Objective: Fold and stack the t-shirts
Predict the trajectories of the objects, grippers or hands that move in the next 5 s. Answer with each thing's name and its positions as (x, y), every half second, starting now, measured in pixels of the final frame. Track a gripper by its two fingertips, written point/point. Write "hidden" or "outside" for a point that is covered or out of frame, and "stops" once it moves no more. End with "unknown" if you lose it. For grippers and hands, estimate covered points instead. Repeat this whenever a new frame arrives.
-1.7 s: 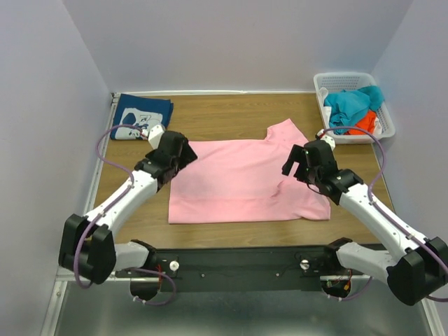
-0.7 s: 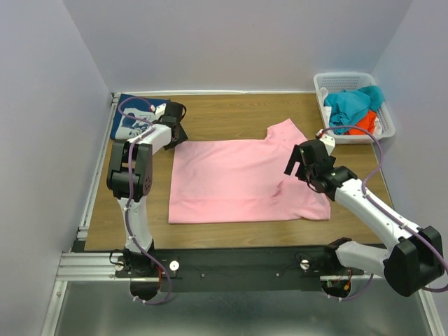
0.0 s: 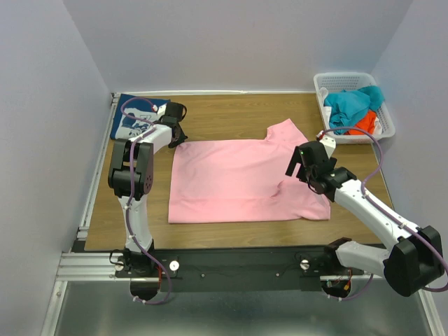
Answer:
pink t-shirt: (249, 178) (249, 178) (249, 178) (249, 178) (249, 179) (249, 180) (249, 185) (249, 191) stops
robot's left gripper: (178, 143)/(178, 143) (180, 144)/(180, 144) (180, 141)/(180, 141) (181, 140)/(181, 140) (180, 142)/(180, 142) (179, 144)/(179, 144) (179, 154)/(179, 154) (174, 164)/(174, 164) (174, 168)/(174, 168) (170, 182)/(177, 177) (161, 171)/(179, 157)
robot's right gripper: (291, 168)/(315, 176) (287, 142)/(309, 151) (281, 114)/(300, 120) (281, 116)/(297, 119) (291, 122)/(292, 122) (295, 127)/(295, 127) (303, 146)/(303, 146) (313, 159)/(313, 159) (313, 172)/(313, 172) (309, 189)/(310, 189) (294, 179)/(317, 187)

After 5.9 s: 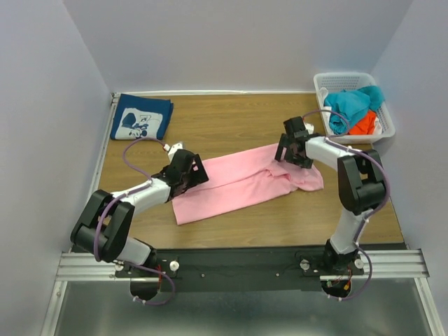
pink t-shirt: (246, 182) (246, 169) (249, 170) (251, 171) (251, 171) (251, 171) (252, 172) (252, 173) (251, 173) (251, 168) (250, 153)
robot's left gripper: (187, 184)/(207, 176) (207, 195)/(227, 190) (235, 218)/(256, 214) (235, 227)/(259, 225) (208, 227)/(228, 223) (222, 229)/(228, 228) (223, 234)/(226, 234) (225, 235)/(225, 235) (224, 235)/(224, 235) (229, 226)/(229, 226) (227, 180)/(227, 180)
robot's right gripper: (280, 161)/(301, 167) (255, 128)/(274, 126) (238, 119)/(254, 116) (234, 116)/(251, 114) (262, 107)/(285, 111) (279, 144)/(300, 151) (280, 175)/(301, 183) (271, 223)/(290, 228) (279, 232)/(285, 234) (280, 226)/(280, 226) (275, 185)/(275, 185)

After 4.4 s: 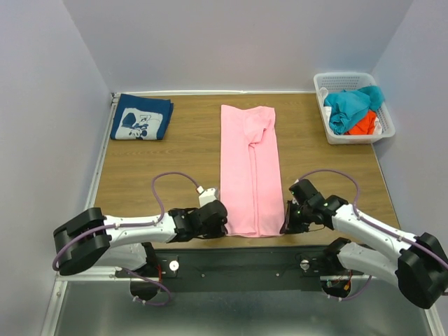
pink t-shirt: (251, 171) (250, 155) (249, 146) (249, 144) (249, 143) (249, 142) (249, 142) (249, 142) (249, 143) (252, 144) (254, 150)
robot's left gripper: (227, 231)/(227, 231) (227, 191)/(227, 191) (228, 154)/(228, 154) (225, 145)/(225, 145) (225, 143)/(225, 143) (225, 143)/(225, 143) (216, 138)/(235, 135) (219, 147)/(239, 145) (226, 159)/(245, 158) (227, 173)/(245, 172) (223, 174)/(243, 173)
robot's right gripper: (281, 232)/(281, 232) (276, 193)/(276, 193) (274, 158)/(274, 158) (273, 147)/(273, 147) (272, 145)/(272, 145) (271, 144)/(272, 144) (261, 135)/(282, 140) (248, 147)/(265, 152) (255, 160)/(273, 167) (257, 162)/(275, 170) (266, 166)/(284, 173)

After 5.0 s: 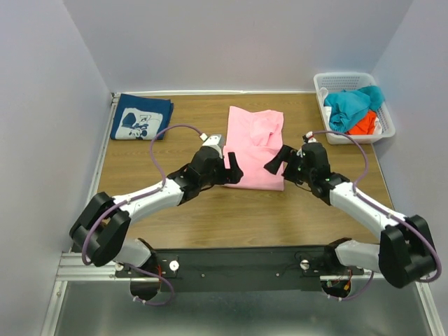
pink t-shirt: (254, 150) (254, 150) (254, 150) (253, 150) (252, 152) (247, 163) (237, 181) (234, 178) (236, 169) (239, 160) (238, 154)
robot's left gripper: (223, 174)/(243, 173) (216, 184)/(229, 182) (223, 185)/(225, 185) (224, 186)/(224, 186) (223, 187)/(223, 187) (212, 186)/(212, 186) (199, 173)/(199, 173) (202, 158)/(202, 158) (205, 141)/(205, 141) (213, 129)/(213, 129) (217, 126)/(217, 126)
robot's right gripper: (266, 166)/(284, 173) (272, 181)/(291, 189) (273, 183)/(292, 192) (274, 185)/(287, 192) (280, 192)/(280, 192) (271, 206)/(271, 206) (265, 207)/(265, 207) (265, 192)/(265, 192) (266, 177)/(266, 177) (272, 160)/(272, 160) (270, 146)/(270, 146)

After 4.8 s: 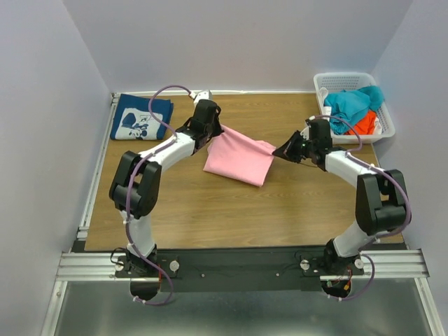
pink t-shirt: (239, 156) (235, 150) (232, 164) (232, 183) (233, 183) (233, 172) (231, 168) (230, 167) stops
robot's left gripper: (218, 126)/(218, 126) (213, 125)/(213, 125) (213, 146)/(213, 146) (205, 179)/(205, 179) (200, 158)/(200, 158) (204, 145)/(204, 145) (202, 145)/(202, 145) (194, 141)/(210, 134) (209, 145)/(225, 140) (209, 150)/(224, 145) (207, 133)/(223, 129)
robot's right gripper: (273, 153)/(273, 153) (266, 143)/(266, 143) (262, 163)/(262, 163) (263, 188)/(263, 188) (266, 173)/(266, 173) (264, 155)/(264, 155) (258, 151)/(258, 151) (246, 138)/(263, 144) (232, 171)/(246, 172) (235, 181)/(249, 185) (235, 162)/(248, 164)

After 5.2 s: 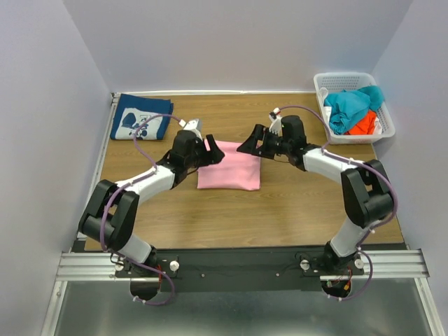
pink t-shirt: (229, 165) (230, 164) (230, 163) (230, 163) (230, 163) (231, 163) (230, 160) (201, 141) (170, 122) (158, 116) (150, 106)
robot's left gripper: (208, 156)/(224, 153) (208, 170)/(224, 167) (202, 157)/(220, 153) (191, 153)/(210, 147) (191, 161)/(208, 156) (204, 157)/(213, 156) (208, 152)/(208, 152) (182, 125)/(182, 125) (151, 103)/(151, 103) (143, 96)/(143, 96) (134, 79)/(134, 79)
robot's right gripper: (237, 150)/(251, 154) (236, 143)/(250, 148) (239, 138)/(253, 140) (253, 149)/(270, 149) (262, 153)/(280, 153) (265, 158)/(283, 158) (269, 155)/(288, 156) (276, 153)/(297, 154) (278, 153)/(299, 155) (278, 158)/(299, 160) (278, 158)/(299, 160)

